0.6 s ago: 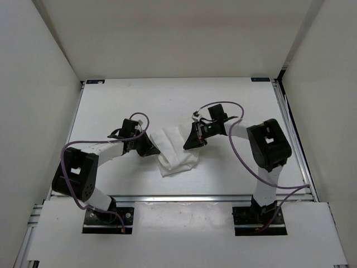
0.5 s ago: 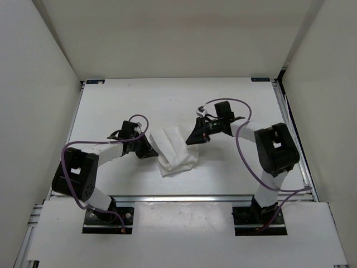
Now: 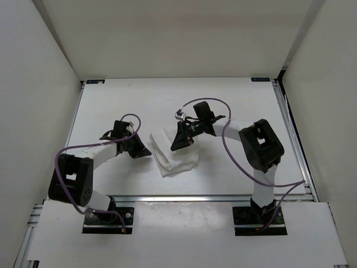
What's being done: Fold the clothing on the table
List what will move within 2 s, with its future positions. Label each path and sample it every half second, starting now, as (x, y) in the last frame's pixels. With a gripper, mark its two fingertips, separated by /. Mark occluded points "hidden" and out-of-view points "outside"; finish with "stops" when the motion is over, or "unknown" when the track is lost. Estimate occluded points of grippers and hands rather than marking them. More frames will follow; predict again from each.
robot's left gripper: (150, 153)/(150, 153) (142, 149)/(142, 149) (139, 150)/(140, 149) (133, 163)/(144, 157) (131, 168)/(142, 161)
robot's right gripper: (171, 149)/(171, 149) (168, 166)/(168, 166) (186, 129)/(188, 130) (224, 154)/(228, 158) (225, 159)/(230, 163)

